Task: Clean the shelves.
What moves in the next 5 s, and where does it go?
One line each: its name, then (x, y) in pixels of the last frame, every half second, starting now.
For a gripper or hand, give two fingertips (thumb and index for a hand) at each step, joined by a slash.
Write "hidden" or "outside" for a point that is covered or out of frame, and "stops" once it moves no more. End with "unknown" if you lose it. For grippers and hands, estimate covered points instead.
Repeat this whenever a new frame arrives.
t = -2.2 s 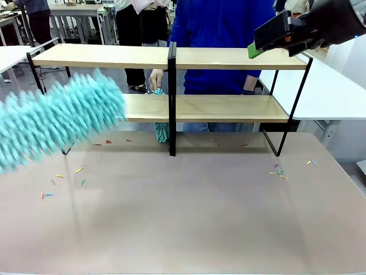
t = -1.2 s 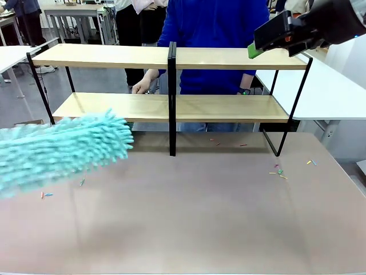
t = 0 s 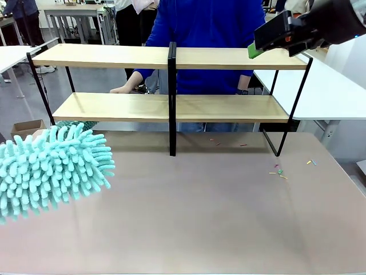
turquoise microfiber duster with handle: (23, 179) (24, 174) (39, 162) (55, 151) (98, 158) (141, 165) (180, 170) (190, 172) (193, 171) (194, 162) (192, 155)
teal microfiber duster: (86, 118) (81, 119) hidden hidden hidden hidden hidden hidden hidden (176, 119) (182, 119)
hand on the left: (117, 95)/(109, 96) (115, 95)/(108, 96) (142, 101)/(136, 104) (168, 107)/(165, 111) (166, 113)/(163, 118) (164, 119)/(161, 124) (161, 124)/(158, 129) (159, 123)/(156, 129) (162, 118)/(160, 124) (171, 110)/(168, 115) (179, 107)/(177, 112)
hand on the right: (234, 110)/(236, 117) (234, 111)/(236, 117) (234, 111)/(236, 118) (233, 112)/(235, 119) (230, 116)/(232, 122) (228, 120)/(229, 126) (225, 124)/(227, 129) (227, 123)/(229, 128) (229, 118)/(231, 123) (235, 113)/(237, 119) (240, 112)/(242, 119)
robot's left gripper: outside outside outside outside (81, 198)/(80, 197) (85, 196)/(84, 195) (160, 195)/(157, 195) (180, 197)/(176, 197) (182, 193)/(178, 193) (189, 184)/(185, 184) (190, 177)/(186, 178)

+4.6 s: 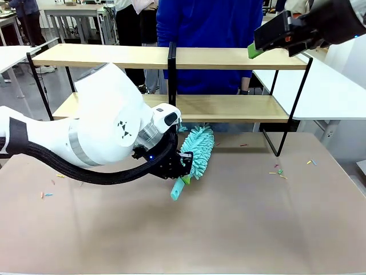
turquoise microfiber duster with handle: (194, 160) (192, 154) (200, 154) (209, 153) (217, 152) (230, 163) (228, 178) (219, 181) (204, 180) (189, 179) (165, 170)
teal microfiber duster: (176, 119) (184, 119) hidden hidden hidden hidden hidden hidden hidden (180, 119) hidden
small orange clothespin: hidden (212, 140) hidden hidden hidden hidden hidden hidden hidden (236, 191) (236, 191)
small pink clothespin: (218, 144) (218, 144) hidden hidden hidden hidden hidden (266, 191) stops
small orange clothespin: (244, 145) (244, 145) (244, 145) (244, 145) (244, 145) hidden (275, 181) (276, 189) stops
hand on the left: (173, 108)/(170, 113) (181, 107)/(178, 112) stops
robot's left gripper: (190, 183)/(186, 183) (190, 176)/(186, 177) (197, 167)/(194, 168) (201, 168)/(198, 169) (214, 176)/(211, 176) (217, 185)/(214, 185) (200, 195)/(198, 195) (185, 197)/(184, 196) (158, 204)/(157, 202) (147, 202)/(145, 201) (146, 205)/(145, 203)

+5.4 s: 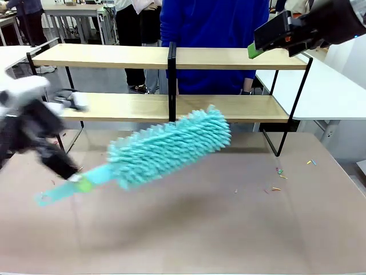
turquoise microfiber duster with handle: (142, 159) (13, 92) hidden hidden hidden hidden hidden hidden (65, 184) (72, 168) (86, 155)
robot's left gripper: (89, 188)/(89, 187) outside outside outside outside outside outside outside outside (13, 201)/(15, 200) (37, 164)/(38, 162)
robot's right gripper: (287, 54)/(251, 52) (287, 54)/(251, 52) (287, 54)/(251, 52) (287, 54)/(251, 52) (287, 54)/(251, 52) (287, 54)/(251, 52) (291, 64)/(256, 60) (359, 105)/(346, 73) outside (363, 156)/(359, 123) outside/(365, 121)

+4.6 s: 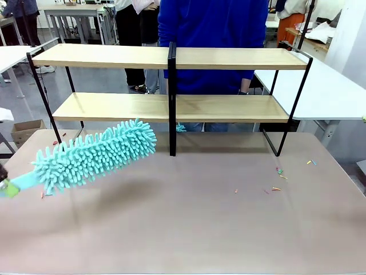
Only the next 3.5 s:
turquoise microfiber duster with handle: (73, 164) (89, 152) (91, 162) (90, 177) (89, 186) stops
robot's left gripper: (17, 193)/(18, 191) (41, 167)/(42, 164) (39, 184)/(46, 167) (44, 180)/(48, 169) outside outside outside outside

